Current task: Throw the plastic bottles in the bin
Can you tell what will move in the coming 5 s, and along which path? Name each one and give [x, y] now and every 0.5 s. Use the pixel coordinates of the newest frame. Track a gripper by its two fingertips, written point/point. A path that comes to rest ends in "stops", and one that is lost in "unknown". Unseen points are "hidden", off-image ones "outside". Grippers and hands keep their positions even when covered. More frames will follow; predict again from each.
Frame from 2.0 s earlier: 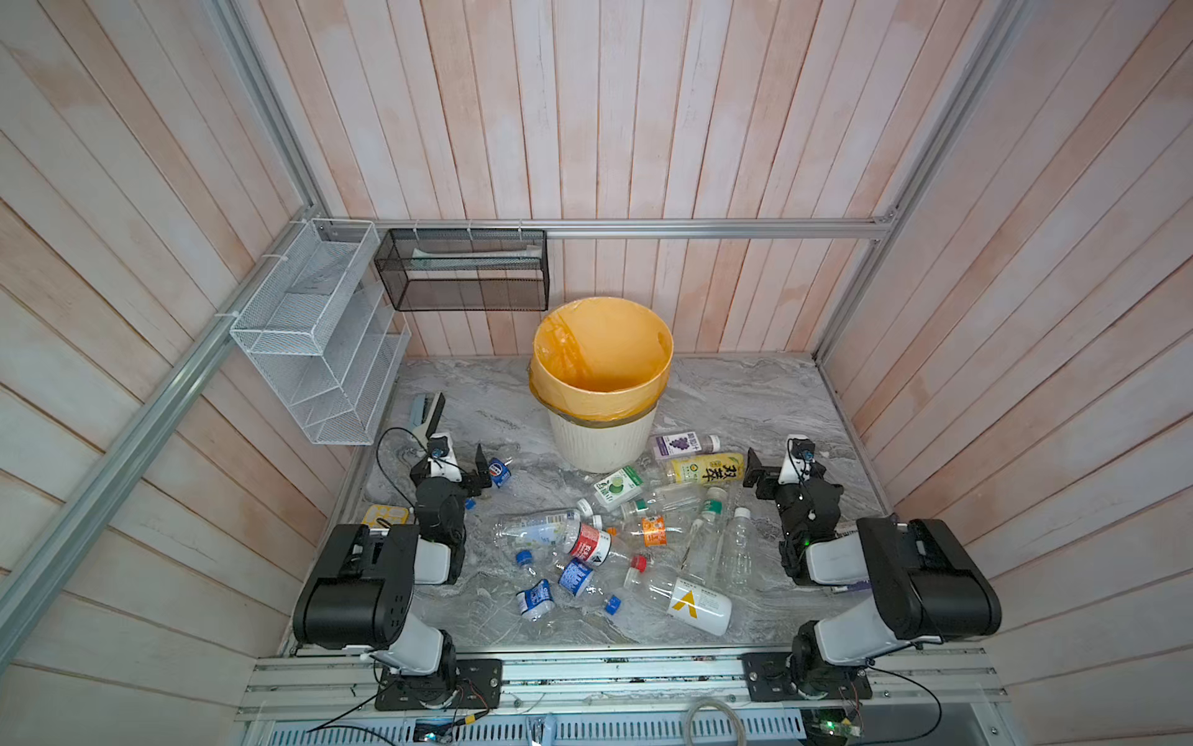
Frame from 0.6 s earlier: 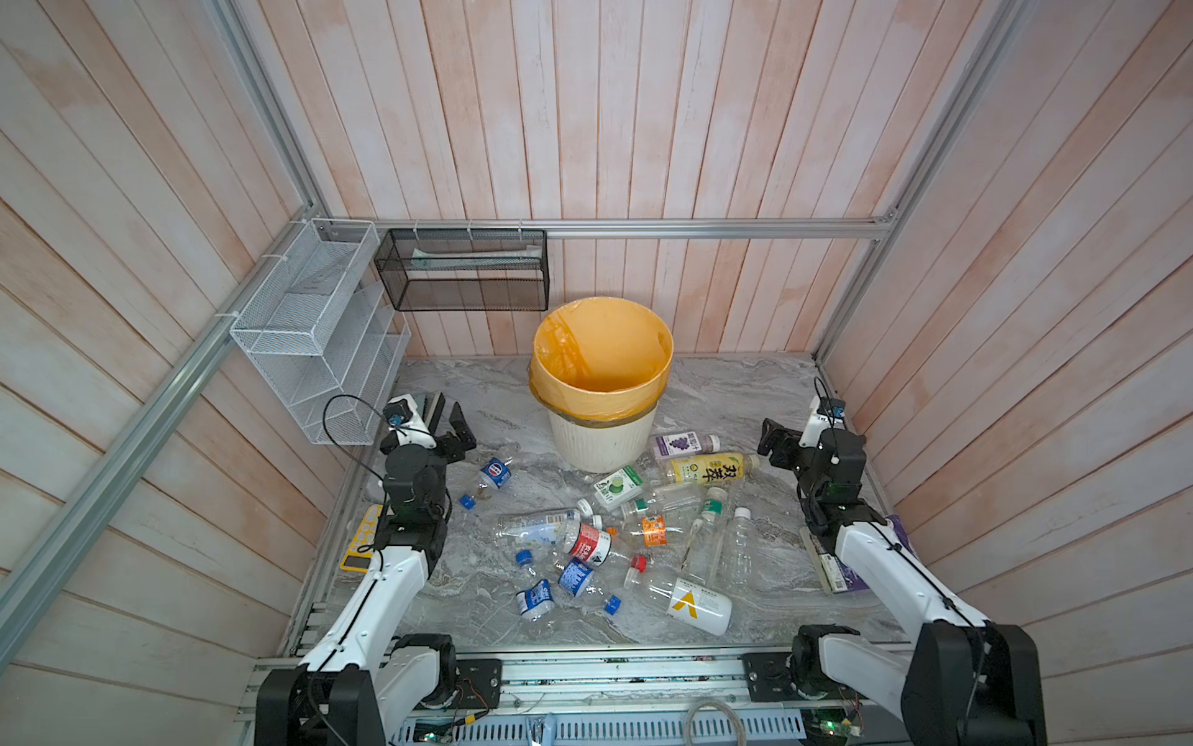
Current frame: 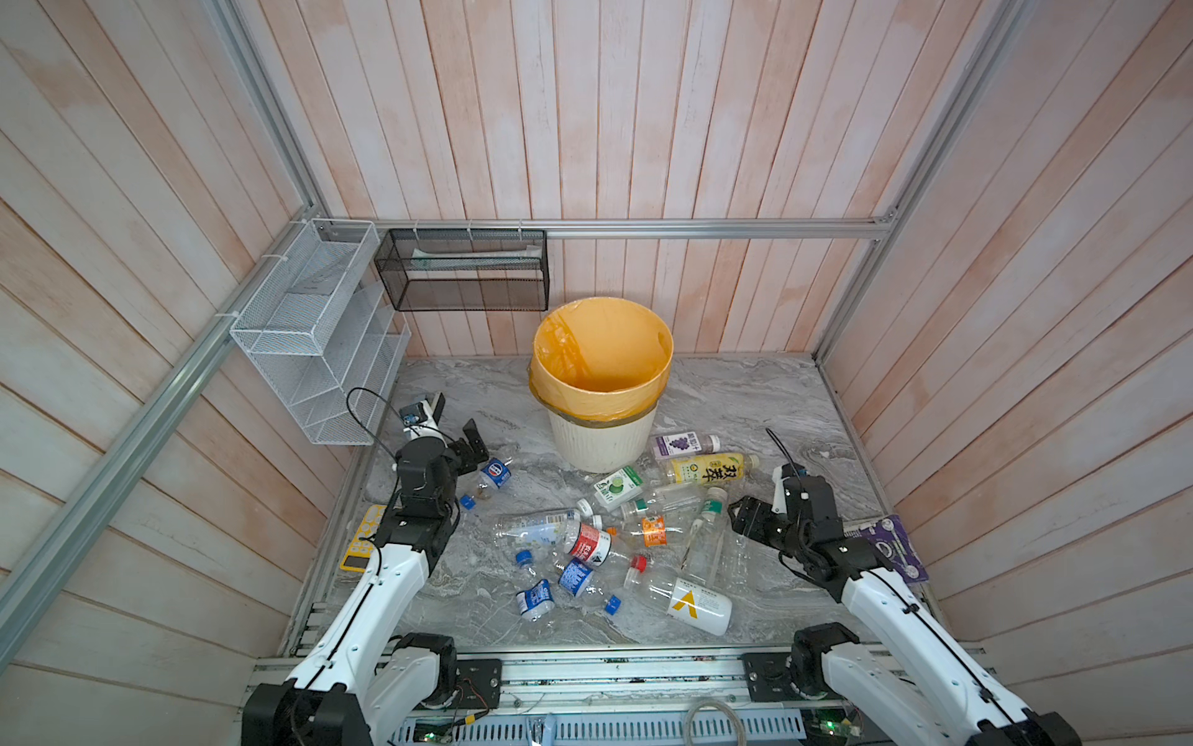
clear unlabelled bottle with white cap: [736, 552] [736, 552] [738, 550] [787, 473] [699, 326] hidden hidden hidden hidden hidden hidden
small blue-label bottle: [490, 477] [490, 477] [490, 477] [490, 477] [490, 477] [490, 477] [490, 477] [492, 475] [477, 446] [455, 395] [598, 317]
left gripper: [427, 416]/[472, 420] [429, 420]/[472, 423] [429, 421]/[472, 425] [435, 428]/[477, 430] [447, 435]/[486, 437] [455, 441]/[491, 446] [467, 451]/[502, 453] [475, 463]/[506, 463] [460, 438]/[490, 438] [438, 399]/[474, 397] [570, 261]/[596, 269]
right gripper: [731, 507]/[761, 504] [729, 537]/[751, 528] [727, 541]/[751, 532] [773, 464]/[801, 469] [684, 315]/[715, 320] [683, 307]/[713, 307] [733, 424]/[759, 420] [745, 447]/[771, 445] stops

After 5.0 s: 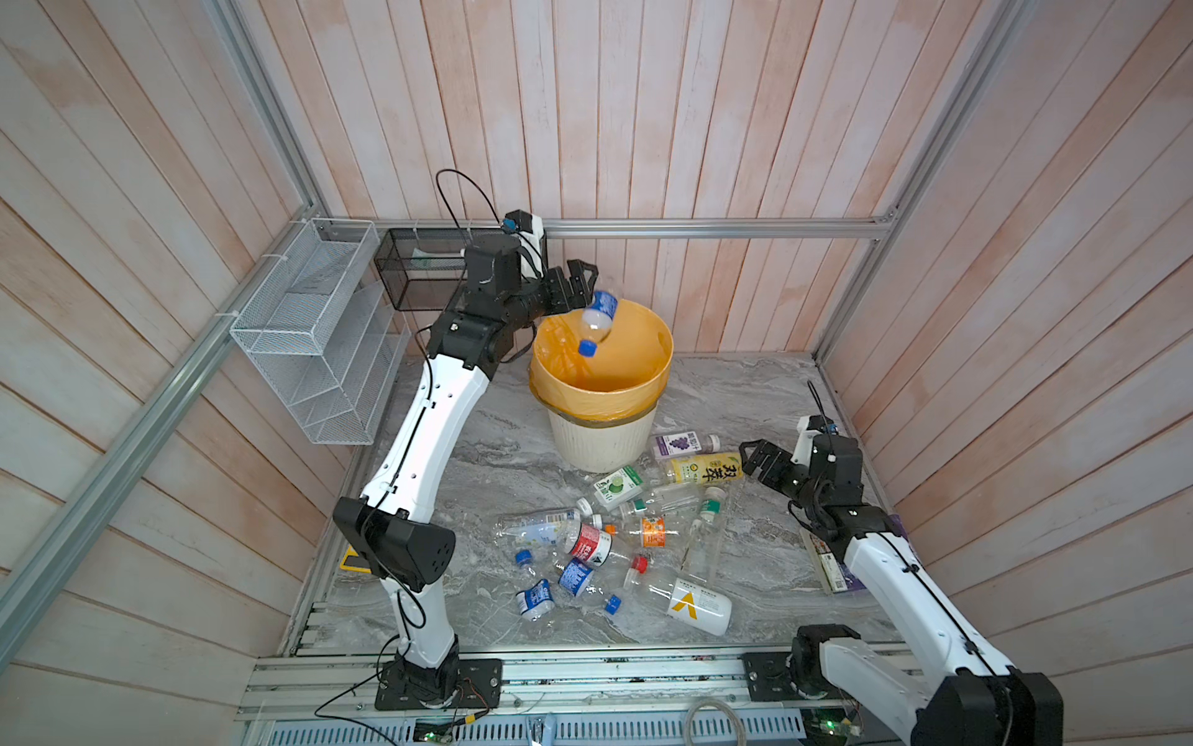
large bottle with white and yellow label: [682, 599] [682, 599] [682, 599] [682, 599] [682, 599] [682, 599] [677, 608] [670, 605] [672, 588] [712, 502] [707, 410]
left gripper: [570, 261]/[596, 269] [521, 354]/[551, 355] [506, 445]/[539, 443] [499, 449]/[531, 447] stops
right gripper: [740, 446]/[766, 444] [739, 450]/[765, 447] [727, 463]/[753, 459] [683, 497]/[708, 495] [664, 556]/[685, 582] [664, 591]/[683, 622] [662, 615]/[684, 647] [662, 615]/[692, 642] [663, 601]/[695, 628] [696, 513]/[731, 534] [688, 422]/[727, 438]

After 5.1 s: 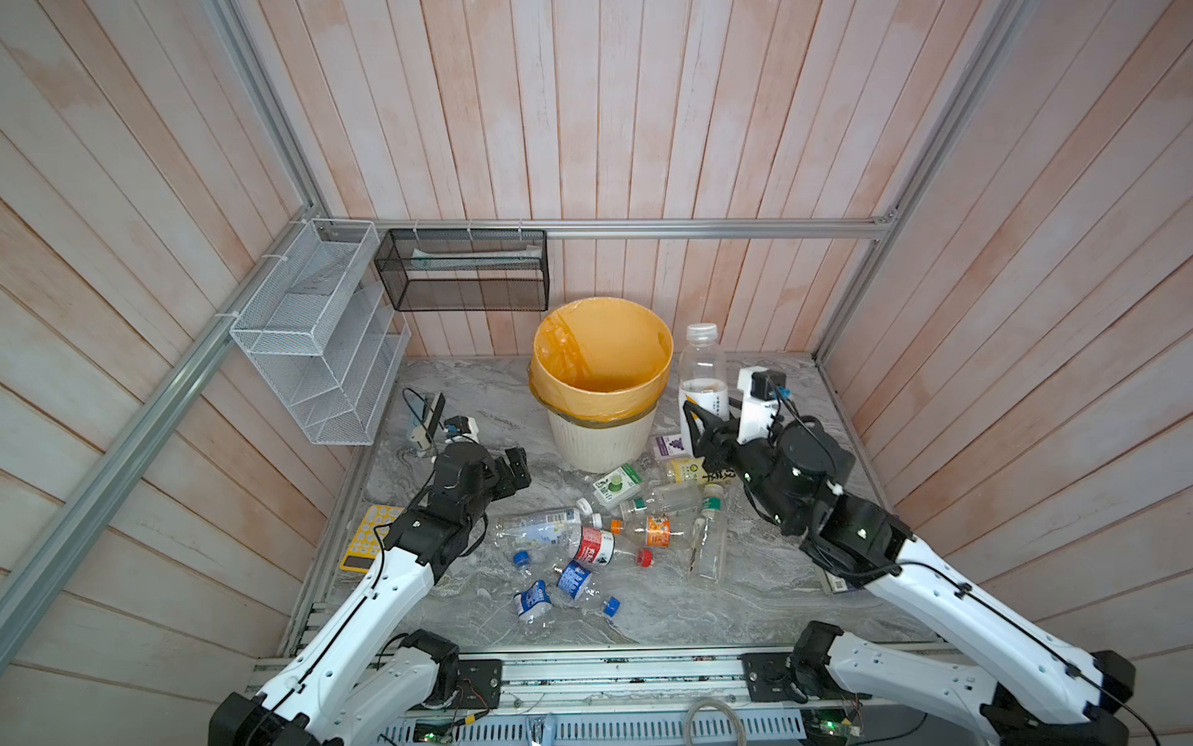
large bottle with white and yellow label: [703, 392] [611, 293] hidden hidden hidden hidden hidden hidden hidden hidden hidden
red-label bottle with red cap: [602, 546] [602, 546] [602, 546] [602, 546] [602, 546] [602, 546] [602, 548] [602, 550] [602, 542] [635, 501] [671, 387]
left gripper: [492, 451]/[522, 449] [493, 454]/[525, 453] [506, 464]/[538, 462] [542, 487]/[573, 487] [514, 473]/[545, 471] [497, 471]/[527, 470] [498, 474]/[530, 474] stops
right gripper: [684, 405]/[723, 420] [625, 314]/[659, 318] [689, 363]/[720, 368] [711, 449]/[737, 457] [624, 521]/[653, 546] [601, 562]/[632, 583] [598, 563]/[629, 583] [597, 562]/[629, 580] [600, 553]/[633, 571] [629, 520]/[665, 538] [657, 400]/[691, 411]

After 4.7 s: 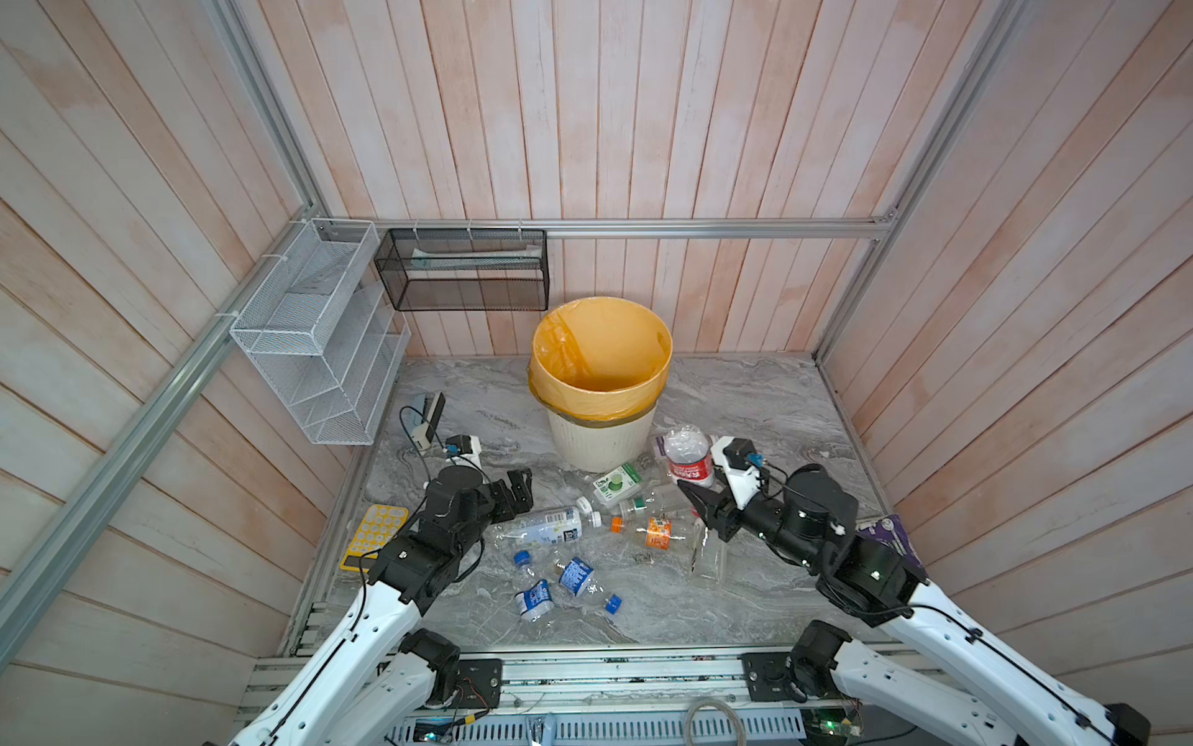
red-label bottle with red cap: [692, 468] [653, 329] [611, 373] [596, 385] [598, 381] [598, 380] [598, 380] [598, 380] [598, 380] [598, 380] hidden
tall clear bottle with green neck band: [708, 533] [708, 533] [708, 533] [708, 533] [708, 533] [708, 533] [715, 533] [722, 535] [728, 529] [711, 463] [598, 341]
left gripper: [498, 472]/[529, 470] [515, 478]/[547, 476] [529, 486]/[559, 486] [589, 521]/[611, 501] [683, 561]/[703, 527] [725, 580]/[747, 549] [734, 590]/[754, 560] [730, 593]/[752, 561] [718, 586]/[742, 557] [684, 507]/[711, 507] [580, 381]/[614, 378]
right gripper: [678, 483]/[712, 496] [644, 338]/[677, 347] [687, 348]/[717, 355] [738, 408]/[765, 416] [775, 460]/[798, 470] [785, 461]/[808, 470] [790, 461]/[812, 470] [791, 460]/[813, 470] [795, 457]/[818, 468] [787, 453]/[811, 468] [764, 448]/[790, 461]

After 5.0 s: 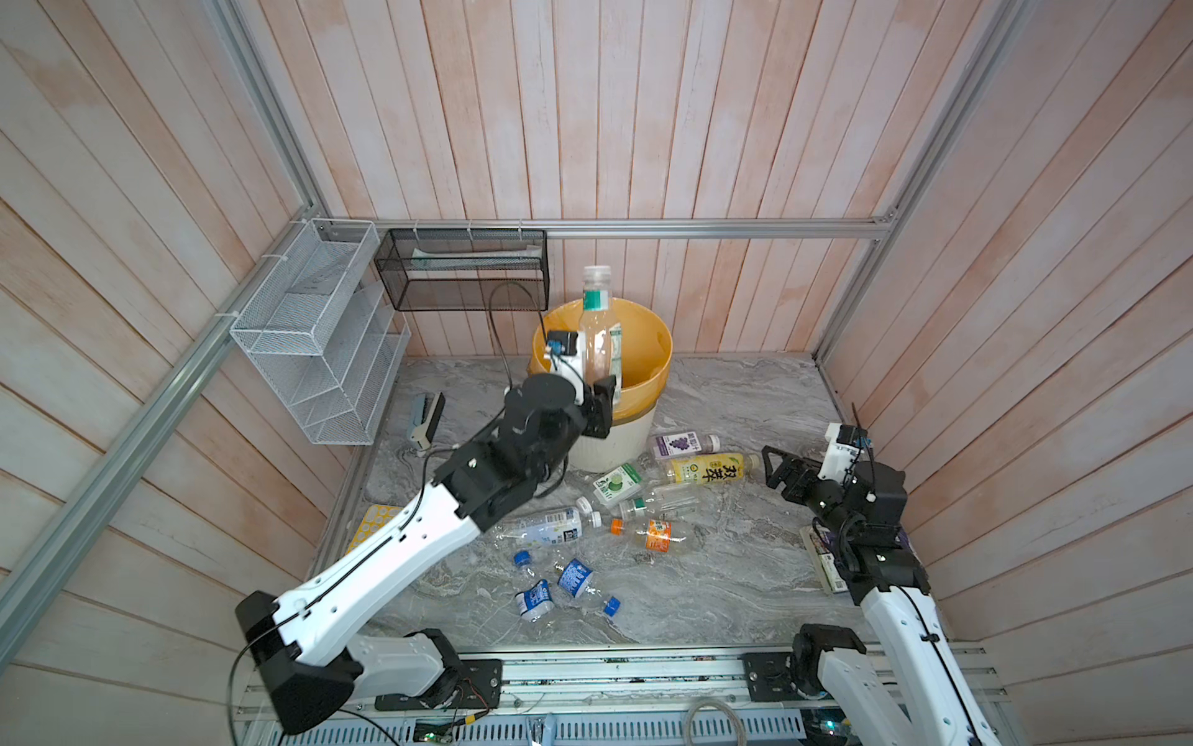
orange-label bottle with orange cap: [652, 533] [652, 533] [652, 533] [652, 533] [652, 533] [652, 535] [654, 535] [693, 490] [632, 349] [595, 363] [587, 382]
left gripper: [580, 382]/[613, 379] [586, 368]/[619, 367] [556, 413]/[587, 412] [512, 463]/[541, 461] [487, 466]/[515, 463] [483, 466]/[511, 462] [483, 466]/[511, 463] [483, 466]/[509, 463] [484, 468]/[512, 465] stops
right gripper: [764, 448]/[790, 461] [755, 449]/[783, 461] [734, 457]/[761, 464] [681, 466]/[709, 472] [642, 517]/[667, 538] [630, 543]/[652, 566] [634, 551]/[658, 572] [677, 504]/[710, 509] [618, 359]/[650, 365] [636, 349]/[668, 358] [635, 449]/[663, 473]

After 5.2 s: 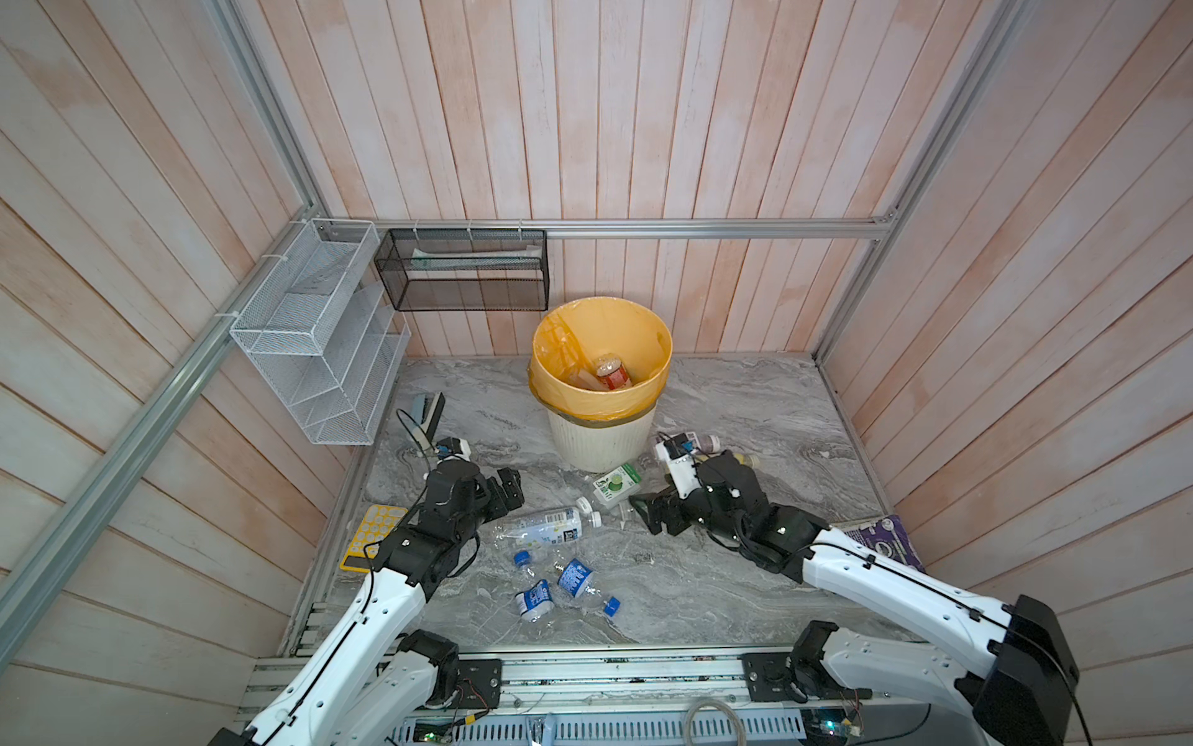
small blue-label bottle: [583, 582] [583, 582] [582, 584] [594, 587] [599, 527] [602, 452] [606, 377] stops
left gripper: [488, 472]/[518, 470] [485, 470]/[513, 468] [485, 470]/[513, 468] [483, 470]/[511, 468] [484, 471]/[513, 469] [486, 472]/[516, 471] [488, 474]/[518, 472] [509, 486]/[538, 481] [545, 533]/[567, 500] [541, 558]/[570, 536] [541, 561]/[570, 543]
right gripper: [628, 498]/[654, 530] [563, 580]/[589, 604] [561, 593]/[585, 615] [578, 593]/[609, 615] [591, 522]/[623, 540] [603, 432]/[636, 445] [615, 343]/[649, 351] [675, 373]/[706, 385] [711, 413]/[739, 428] [718, 418]/[744, 433] [719, 423]/[746, 436]

